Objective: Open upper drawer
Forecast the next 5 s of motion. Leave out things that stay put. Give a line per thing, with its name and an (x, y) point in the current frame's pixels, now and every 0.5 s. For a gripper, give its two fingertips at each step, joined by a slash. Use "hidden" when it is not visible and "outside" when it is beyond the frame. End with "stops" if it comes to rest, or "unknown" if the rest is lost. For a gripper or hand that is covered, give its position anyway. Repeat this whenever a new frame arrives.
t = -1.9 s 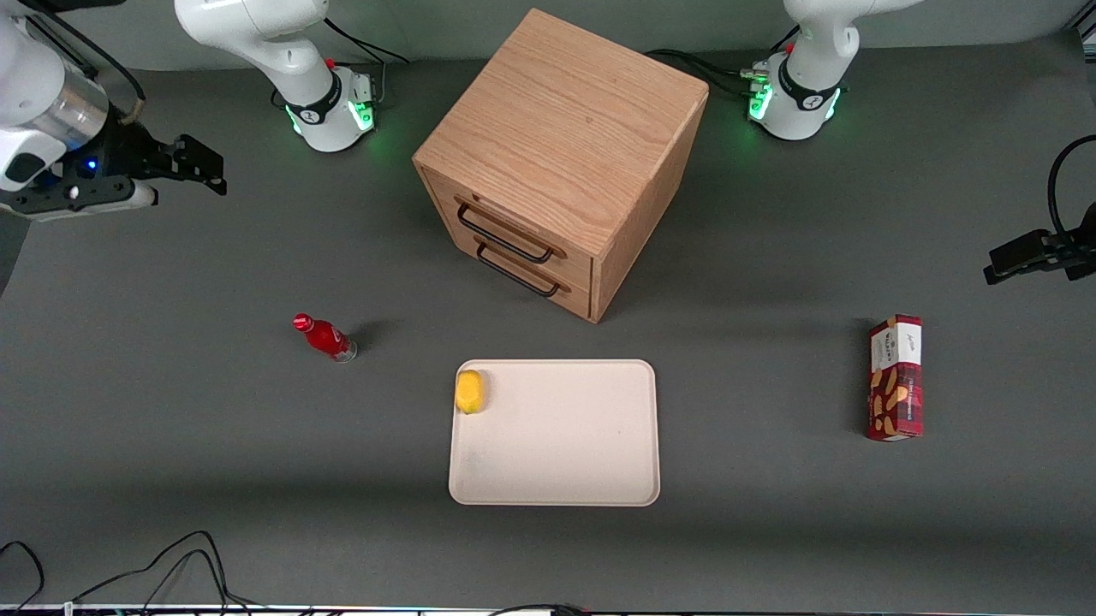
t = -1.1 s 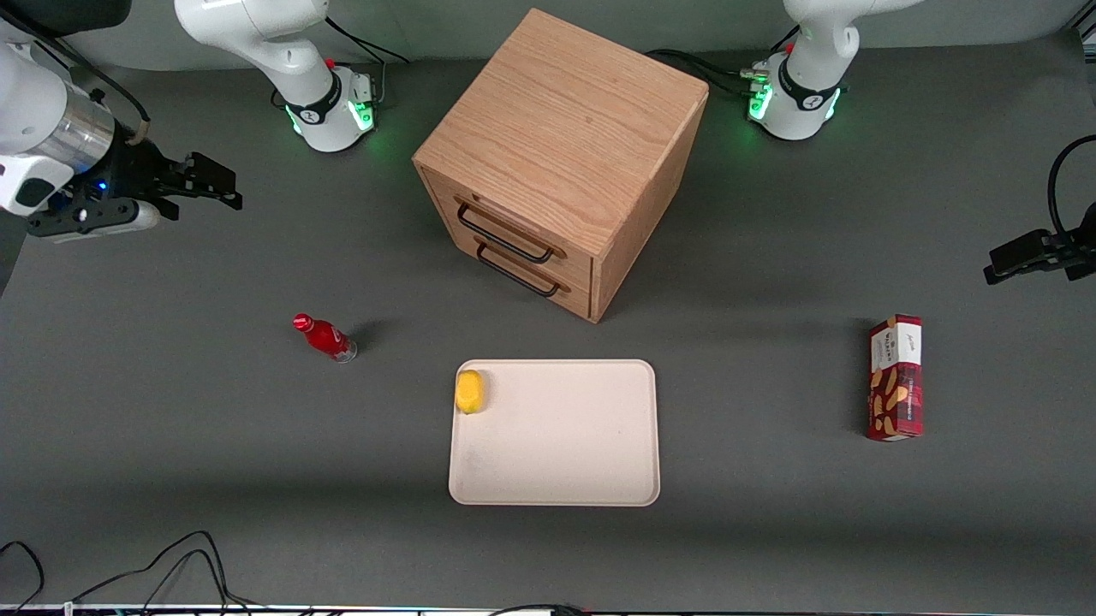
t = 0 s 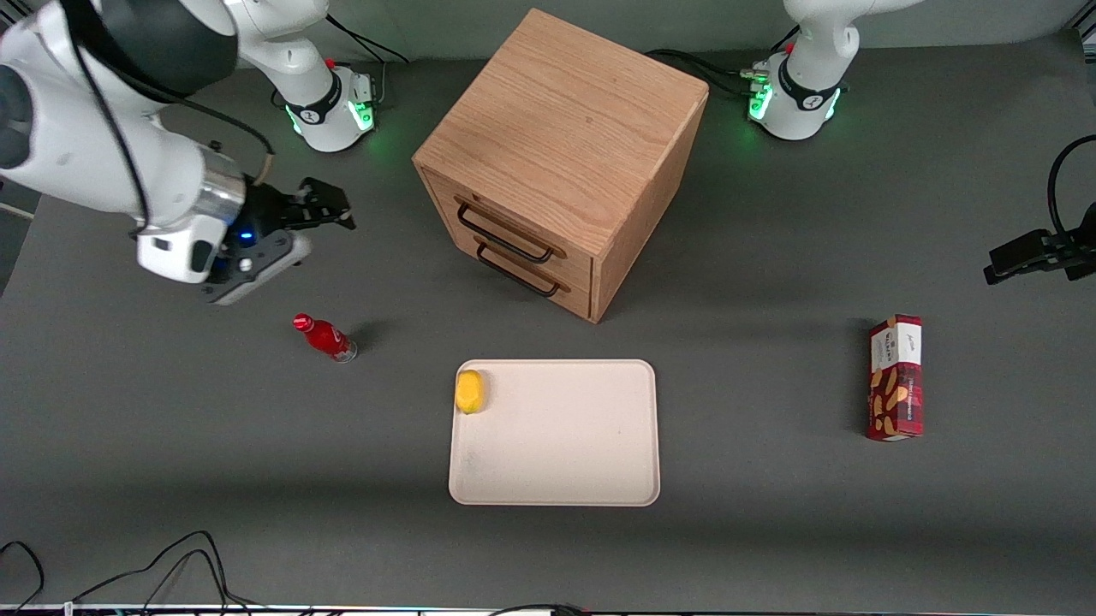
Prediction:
wooden upper drawer with black handle: (539, 178) (539, 178) (539, 178) (539, 178) (539, 178) (539, 178) (539, 178) (538, 181) (533, 188) (529, 195) (522, 205)
gripper: (300, 257)/(351, 224) (406, 264)/(445, 220) (462, 281)/(492, 233) (481, 292)/(510, 243) (484, 293)/(510, 245) (488, 294)/(514, 247) (490, 297)/(515, 250) (486, 305)/(510, 258) (481, 311)/(505, 264) (474, 319)/(496, 271) (464, 330)/(486, 281)

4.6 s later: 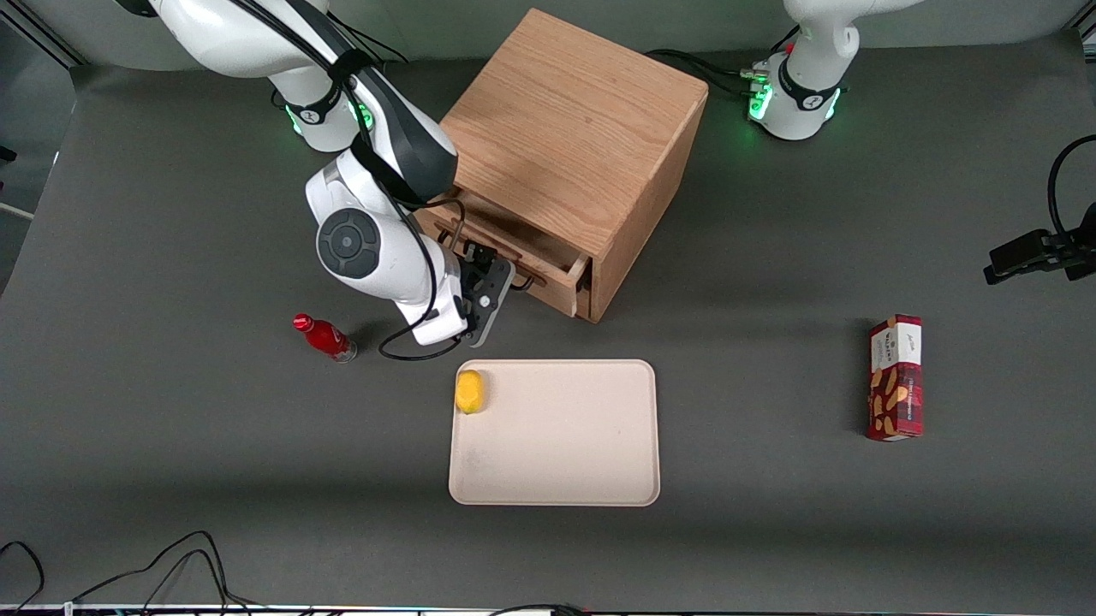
wooden upper drawer with black handle: (528, 197) (520, 209) (512, 220) (505, 233) (497, 245) (490, 256) (484, 265) (479, 273) (475, 280) (471, 287) (468, 293)
gripper: (471, 322)/(493, 274) (463, 334)/(486, 285) (461, 350)/(485, 301) (447, 364)/(472, 315) (437, 377)/(463, 328) (429, 388)/(455, 339) (413, 396)/(440, 346) (406, 399)/(433, 349) (402, 410)/(430, 360) (391, 423)/(421, 374) (385, 429)/(415, 379)

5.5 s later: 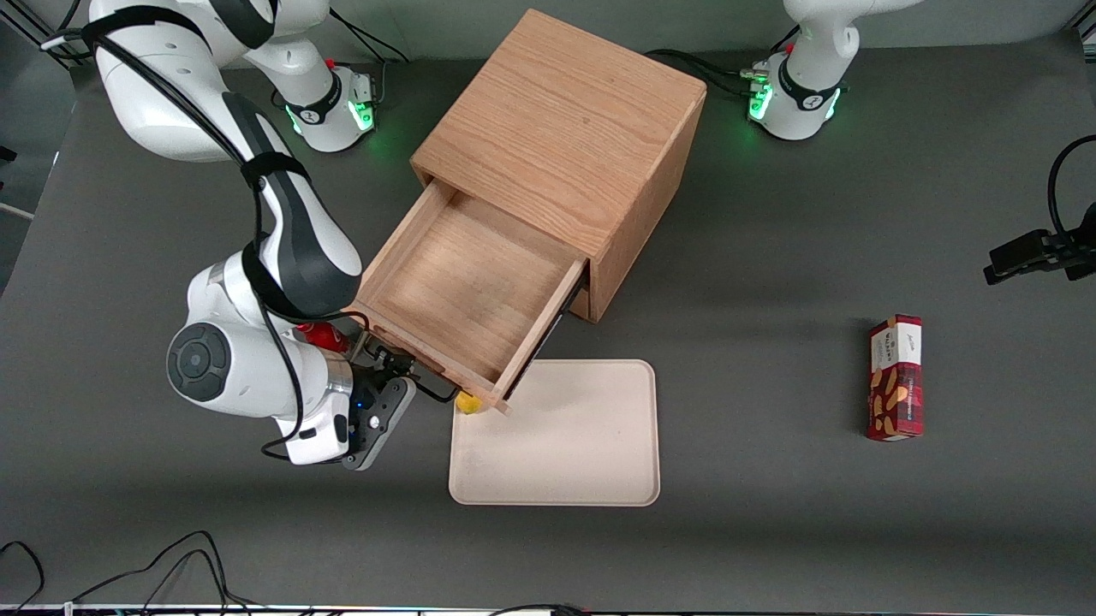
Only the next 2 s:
gripper: (383, 429)/(414, 380) (365, 411)/(396, 359) (309, 360)/(344, 303) (202, 281)/(250, 230) (161, 217)/(224, 199)

